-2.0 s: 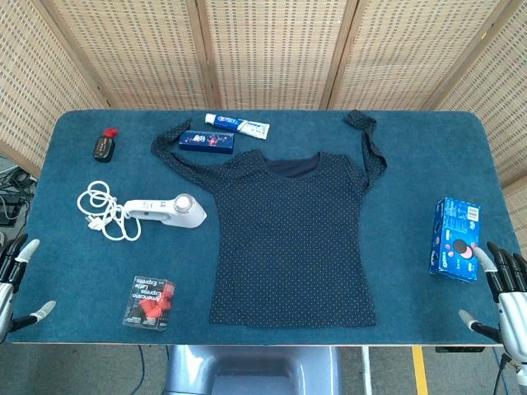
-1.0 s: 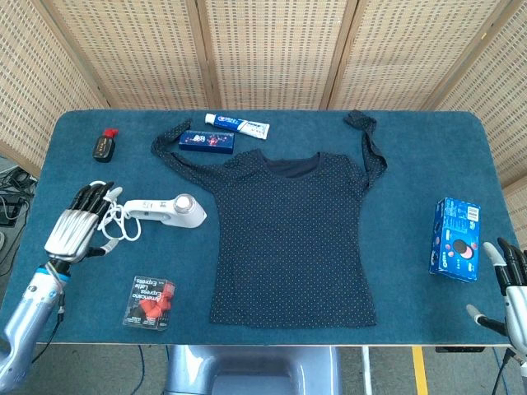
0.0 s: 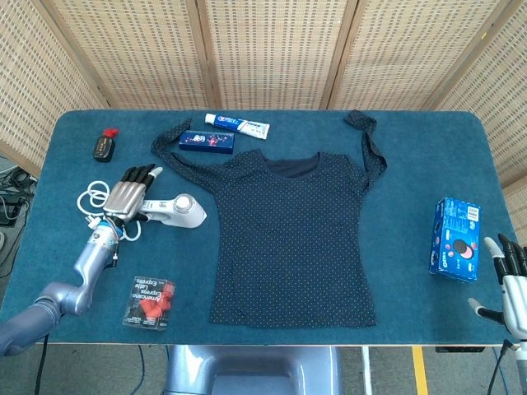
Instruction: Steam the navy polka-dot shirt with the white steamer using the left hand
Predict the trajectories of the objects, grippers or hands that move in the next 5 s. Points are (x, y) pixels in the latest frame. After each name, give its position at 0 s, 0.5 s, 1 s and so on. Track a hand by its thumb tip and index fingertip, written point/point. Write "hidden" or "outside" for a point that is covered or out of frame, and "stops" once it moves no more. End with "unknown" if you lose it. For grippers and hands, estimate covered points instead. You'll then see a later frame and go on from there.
white handheld steamer: (165, 211) (167, 209) (171, 207) (169, 204) (177, 202) (229, 213) (256, 259) (267, 276) (269, 277) (257, 254) (254, 249)
left robot hand: (152, 219)/(161, 169) (164, 214)/(174, 165) (171, 212)/(180, 167) (169, 209)/(171, 184) (174, 208)/(175, 184) (222, 216)/(238, 198) (246, 259)/(268, 246) (257, 274)/(279, 264) (260, 274)/(281, 265) (247, 255)/(267, 241) (245, 250)/(264, 236)

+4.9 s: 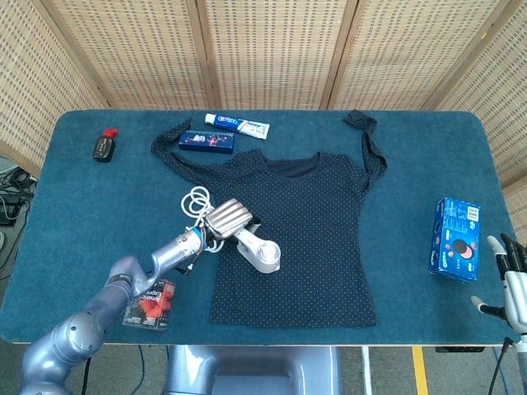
white handheld steamer: (248, 242) (273, 267) (278, 268) (249, 238) (249, 242) (260, 260) (267, 275) (243, 246) (226, 228) (242, 244) (265, 271)
left robot hand: (239, 244)/(257, 229) (263, 266)/(283, 254) (268, 267)/(289, 255) (239, 240)/(257, 226) (239, 243)/(257, 229) (250, 260)/(270, 248) (257, 273)/(279, 264) (234, 247)/(252, 233) (217, 232)/(233, 215) (233, 246)/(249, 232) (255, 269)/(276, 258)
right robot hand: (472, 297)/(489, 237) (470, 297)/(484, 236) (470, 297)/(485, 236) (468, 298)/(483, 237) (468, 297)/(482, 237) (469, 297)/(483, 237) (468, 298)/(482, 237) (466, 299)/(480, 238) stops

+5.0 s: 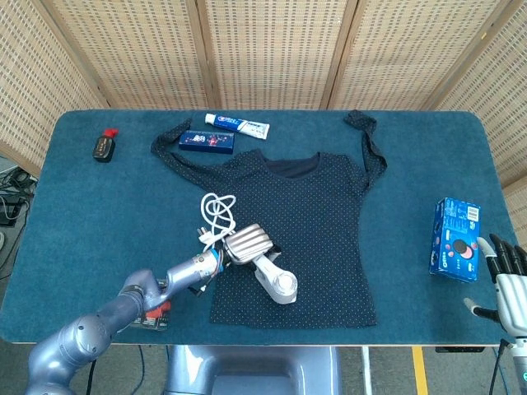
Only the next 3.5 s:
white handheld steamer: (265, 271) (265, 273) (241, 253) (194, 205) (158, 180) (163, 193) (168, 200) (169, 202)
left robot hand: (255, 269)/(276, 258) (255, 272)/(275, 261) (231, 254)/(249, 241) (187, 210)/(196, 189) (153, 187)/(155, 163) (161, 200)/(162, 177) (164, 209)/(175, 172) (164, 214)/(174, 165)
right robot hand: (464, 300)/(478, 239) (464, 300)/(477, 239) (459, 301)/(471, 240) (455, 304)/(461, 241) (449, 305)/(456, 243) stops

